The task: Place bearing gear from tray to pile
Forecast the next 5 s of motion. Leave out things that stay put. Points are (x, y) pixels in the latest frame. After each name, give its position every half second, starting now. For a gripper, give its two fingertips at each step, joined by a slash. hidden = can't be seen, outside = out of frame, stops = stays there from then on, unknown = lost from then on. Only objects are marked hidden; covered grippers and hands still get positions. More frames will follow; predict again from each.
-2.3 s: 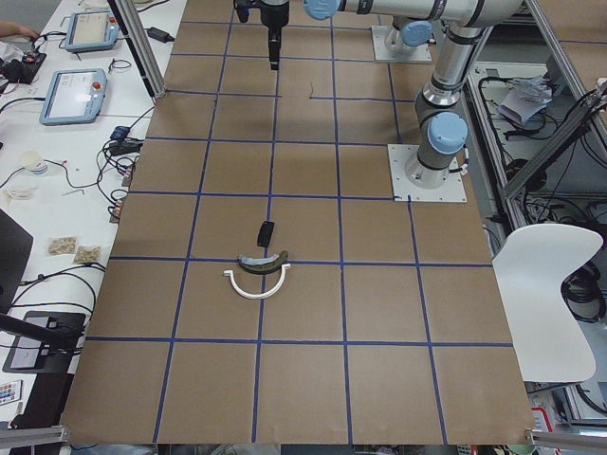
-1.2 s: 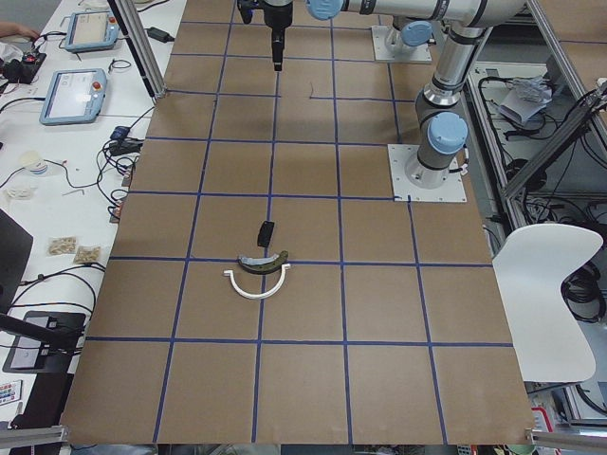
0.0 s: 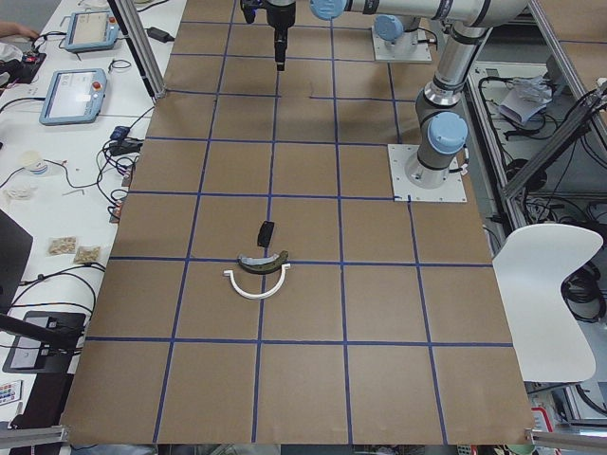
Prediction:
robot's right gripper: outside outside outside outside outside outside outside outside outside (288, 0)/outside (288, 48)/(291, 45)

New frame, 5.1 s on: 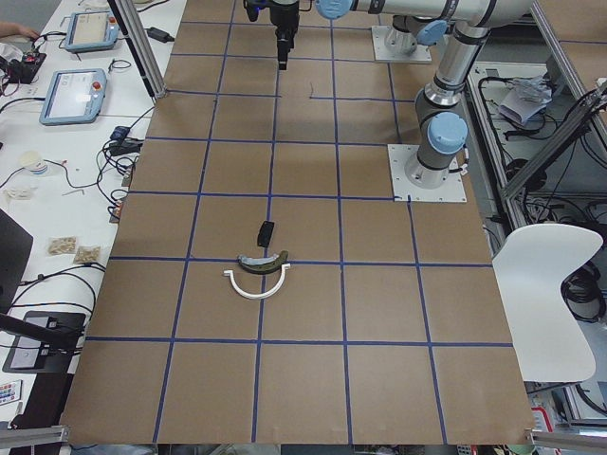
small black bearing gear: hidden hidden (303, 118) (309, 120) (313, 122) (314, 125) (314, 127) (310, 131) (304, 140) (297, 148) (284, 164)
robot's left gripper: (283, 70)/(284, 51) (283, 71)/(284, 51) (284, 71)/(285, 52) (292, 84)/(290, 66) (305, 118)/(307, 100) (316, 126)/(321, 109) (316, 130)/(321, 114) (314, 131)/(318, 120) (314, 130)/(316, 126) (303, 130)/(304, 126) (289, 177)/(290, 172)
robot's right gripper: (289, 53)/(292, 50) (286, 58)/(294, 50) (280, 29)/(290, 18) outside outside outside outside outside outside stops

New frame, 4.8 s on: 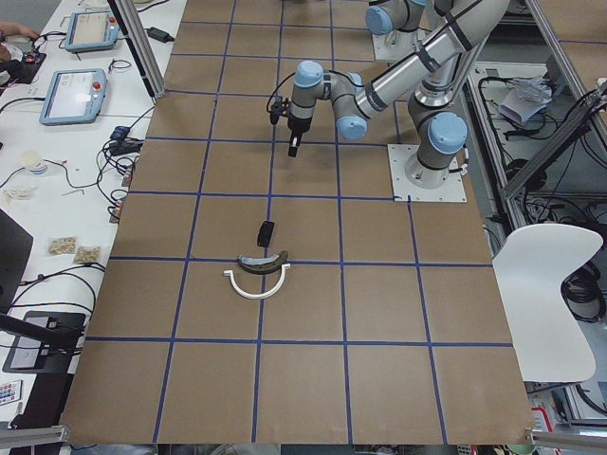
small black bearing gear: (292, 154) (269, 184) (246, 214) (242, 226) (243, 231) stops
robot's left gripper: (292, 157)/(293, 153) (279, 200)/(281, 196) (249, 215)/(251, 211) (247, 228)/(249, 223) (245, 229)/(250, 218) (243, 201)/(248, 189) (250, 168)/(253, 157) (256, 137)/(257, 126) (270, 114)/(269, 104) (280, 110)/(279, 102) (282, 110)/(282, 104)
robot's right gripper: outside outside outside outside (287, 8)/(289, 5) (285, 58)/(287, 54) (284, 83)/(286, 79) (274, 71)/(279, 58) (274, 26)/(278, 14) outside outside

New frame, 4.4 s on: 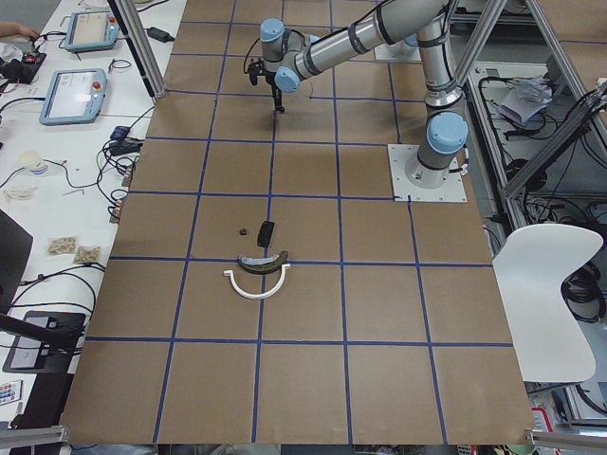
small black bearing gear: (282, 109) (282, 109) (282, 109) (282, 111) (282, 112) (273, 137) (262, 166) (252, 194) (235, 215) (233, 221) (234, 224)
robot's left gripper: (278, 110)/(277, 101) (282, 110)/(281, 104) (283, 111)/(282, 104) (283, 113)/(283, 103) (283, 114)/(282, 109) (277, 117)/(277, 115) (265, 149)/(266, 146) (256, 198)/(257, 195) (242, 217)/(244, 213) (240, 221)/(241, 218) (239, 225)/(241, 221)

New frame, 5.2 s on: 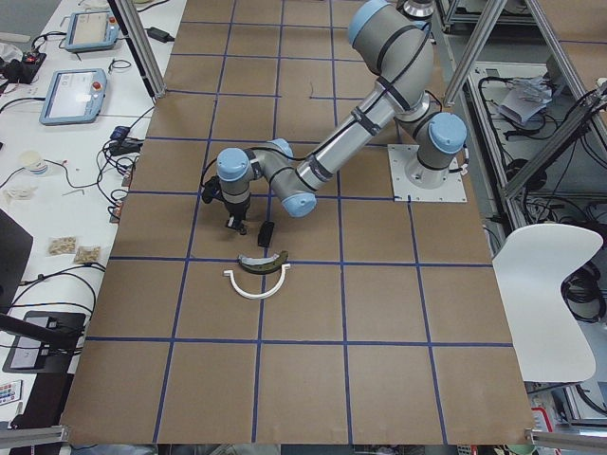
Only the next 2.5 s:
robot's left gripper: (239, 226)/(242, 221) (234, 217)/(241, 199) (228, 161)/(234, 142) (241, 84)/(244, 64) (274, 63)/(276, 44) (280, 69)/(281, 49)

